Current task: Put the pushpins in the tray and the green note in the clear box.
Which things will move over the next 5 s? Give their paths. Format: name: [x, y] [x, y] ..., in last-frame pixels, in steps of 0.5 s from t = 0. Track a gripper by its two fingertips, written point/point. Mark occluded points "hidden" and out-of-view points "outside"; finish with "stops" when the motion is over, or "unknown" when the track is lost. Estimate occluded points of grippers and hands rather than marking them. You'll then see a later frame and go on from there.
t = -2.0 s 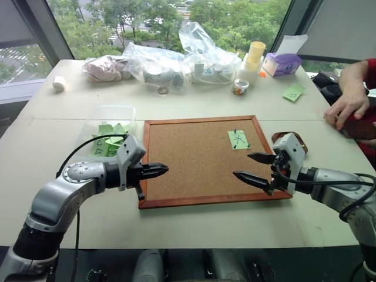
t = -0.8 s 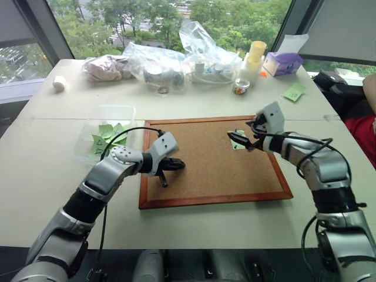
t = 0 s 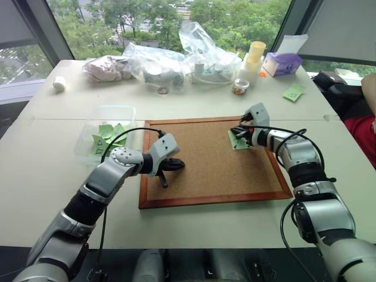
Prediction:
green note with asterisk: [239, 140] [239, 136] [240, 135] [236, 136] [231, 136] stops
green pushpin: [248, 146] [247, 143] [247, 142] [245, 142] [241, 142] [241, 143] [241, 143] [240, 143] [241, 143] [241, 143] hidden
right gripper: [230, 129]/[237, 127] [232, 123]/[234, 123] [234, 122]/[236, 120] [270, 128]/[273, 126] [287, 138]/[289, 136] [283, 136]/[286, 135] [274, 133]/[288, 130] [247, 137]/[266, 131] [231, 145]/[244, 140] [237, 142]/[241, 140] [248, 130]/[250, 129]

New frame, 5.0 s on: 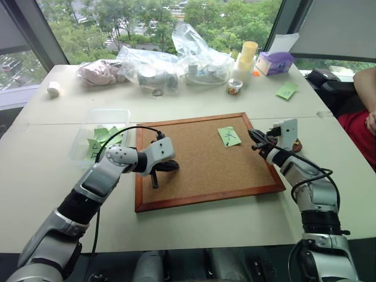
green note with asterisk: [229, 136] [229, 136] [229, 136] [229, 136] [229, 136] [229, 136] [229, 136] [229, 134] [233, 119] [230, 111] [230, 106]
blue pushpin: hidden [274, 137] [278, 138] [286, 139] [290, 140] [291, 140] [291, 140] [291, 140] hidden hidden hidden
small brown tray: [284, 142] [284, 142] [285, 142] [287, 142] [288, 142] [288, 142] [288, 142] [289, 142] [290, 143] [293, 144] hidden
left gripper: [179, 167]/[178, 164] [179, 167]/[178, 164] [179, 167]/[178, 164] [179, 167]/[178, 164] [179, 167]/[178, 164] [180, 167]/[178, 164] [179, 167]/[178, 164] [179, 167]/[178, 164] [181, 167]/[180, 164] [213, 109]/[201, 107] [231, 95]/[217, 107]
right gripper: [248, 130]/[250, 129] [279, 135]/[282, 134] [283, 131]/[293, 132] [284, 123]/[300, 128] [274, 123]/[293, 127] [227, 140]/[246, 131] [217, 147]/[232, 138] [225, 142]/[228, 140] [229, 125]/[230, 123] [226, 117]/[228, 116] [225, 111]/[227, 109]

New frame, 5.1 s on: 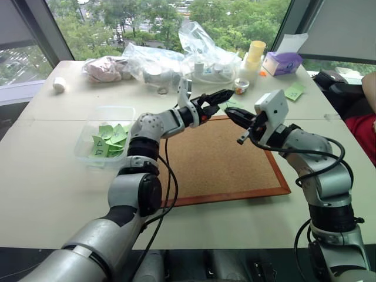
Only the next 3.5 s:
green note with asterisk: [230, 105] [224, 106] [215, 127] [204, 153] [202, 147] [189, 133] [130, 132] [105, 144]
left gripper: [234, 92]/[220, 107] [231, 103]/[229, 103] [221, 123]/[220, 122] [214, 153]/[213, 151] [212, 147]/[210, 145] [199, 132]/[197, 129] [136, 132]/[133, 129] [104, 135]/[88, 131]
right gripper: [224, 110]/[226, 108] [227, 109]/[230, 106] [249, 106]/[252, 105] [288, 137]/[293, 135] [285, 130]/[298, 133] [272, 116]/[293, 118] [211, 136]/[227, 118] [192, 150]/[203, 129]

